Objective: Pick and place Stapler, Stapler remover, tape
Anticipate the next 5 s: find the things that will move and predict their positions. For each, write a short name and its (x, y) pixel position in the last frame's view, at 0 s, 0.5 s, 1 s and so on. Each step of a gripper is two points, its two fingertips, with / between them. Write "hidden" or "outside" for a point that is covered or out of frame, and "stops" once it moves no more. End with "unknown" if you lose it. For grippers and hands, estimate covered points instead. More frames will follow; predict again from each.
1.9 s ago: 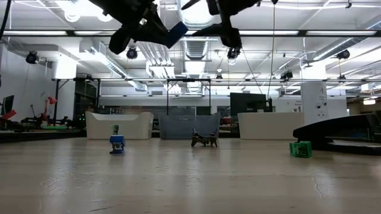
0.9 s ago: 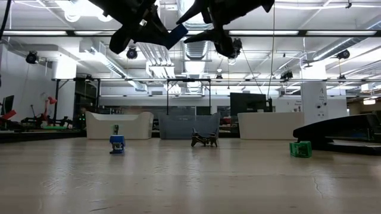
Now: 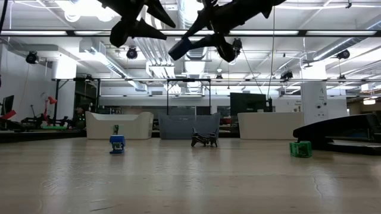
blue tape roll: (180, 49) (189, 56) (211, 59) (235, 66) (254, 77) (262, 95) (261, 106) hidden hidden hidden hidden
robot's left gripper: (162, 34)/(170, 23) (157, 26)/(165, 15) (157, 28)/(165, 17) (161, 25)/(166, 11) (139, 34)/(142, 19) (122, 33)/(124, 18) (123, 32)/(124, 16) (123, 32)/(124, 16) (123, 31)/(124, 16) (123, 31)/(125, 15) (121, 29)/(122, 14)
robot's right gripper: (182, 39)/(186, 46) (191, 47)/(195, 54) (212, 51)/(216, 57) (236, 58)/(240, 63) (255, 69)/(259, 74) (265, 86)/(271, 90) (255, 104)/(260, 108) (252, 113)/(258, 117) (261, 114)/(271, 119) (260, 91)/(270, 98) (251, 76)/(261, 85)

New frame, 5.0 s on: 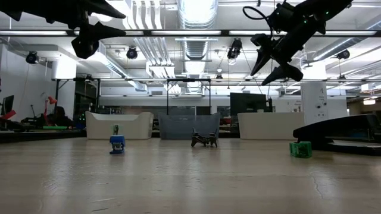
robot's left gripper: (121, 29)/(122, 14) (101, 46)/(102, 38) (98, 53)/(97, 48) (98, 51)/(95, 44) (94, 55)/(91, 50) stops
robot's right gripper: (251, 76)/(261, 85) (245, 73)/(255, 82) (244, 72)/(254, 81) (244, 73)/(254, 82) (244, 74)/(255, 84) (244, 74)/(254, 84) (243, 73)/(254, 83) (252, 68)/(262, 81) (283, 65)/(297, 81) (303, 85)/(320, 97) (310, 126)/(326, 131)

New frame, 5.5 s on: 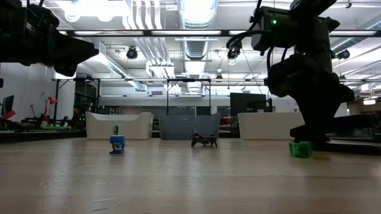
large black stapler: (339, 134) (267, 103) (208, 79) (201, 102) (196, 119) (195, 123) hidden hidden hidden hidden hidden
robot's right gripper: (314, 134)/(321, 136) (263, 105)/(271, 110) (203, 72)/(207, 75) (184, 96)/(186, 97) (191, 115)/(192, 114) (191, 122)/(191, 120) (189, 120)/(190, 116) (192, 103)/(195, 104) (197, 84)/(197, 90) (218, 59)/(216, 64) (274, 52)/(269, 59)

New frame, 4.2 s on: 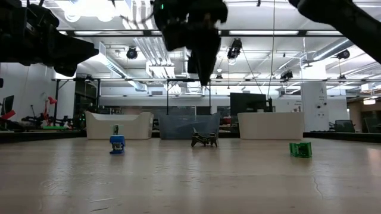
small green stapler: (301, 149) (301, 149) (301, 149) (301, 149) (301, 149) (301, 149) (300, 150) (273, 138) (220, 106) (201, 98) (193, 98)
robot's right gripper: (206, 77)/(205, 83) (219, 43)/(217, 48) (303, 59)/(288, 69) (311, 99)/(277, 107) (313, 121)/(279, 125) (313, 156)/(281, 156) (310, 147)/(288, 148) (294, 139)/(283, 140) (227, 104)/(225, 103) (198, 86)/(199, 86) (196, 101)/(198, 101)

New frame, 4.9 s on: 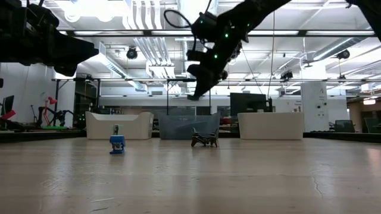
robot's left gripper: (94, 56)/(91, 51) (94, 56)/(91, 51) (94, 56)/(91, 51) (94, 56)/(91, 51) (95, 56)/(92, 51) (92, 17)/(88, 5) (88, 5)/outside (106, 31)/(104, 20) (105, 57)/(105, 44) (115, 79)/(112, 68) (128, 102)/(112, 97)
robot's right gripper: (195, 96)/(197, 96) (201, 117)/(203, 117) (198, 116)/(202, 115) (197, 106)/(205, 107) (177, 80)/(179, 82) (181, 61)/(181, 61) (189, 62)/(189, 62) (178, 50)/(178, 50) (184, 46)/(184, 46) (181, 33)/(181, 33) (183, 7)/(183, 7)

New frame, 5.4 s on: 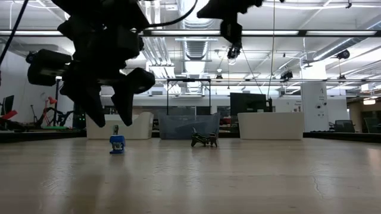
small blue stapler: (117, 144) (116, 145) (119, 145) (144, 136) (174, 114) (184, 95) hidden hidden hidden hidden hidden
robot's left gripper: (126, 118)/(102, 119) (125, 141)/(99, 145) (121, 142)/(105, 144) (138, 136)/(132, 137) (171, 113)/(172, 113) (175, 99)/(178, 98) (171, 115)/(175, 115) (173, 102)/(178, 99) (135, 85)/(131, 82) (109, 111)/(104, 113) (117, 115)/(113, 117)
robot's right gripper: (197, 12)/(197, 12) (221, 32)/(221, 32) (220, 42)/(220, 42) (220, 42)/(220, 42) (220, 42)/(220, 42) (219, 44)/(219, 44) (219, 46)/(219, 46) stops

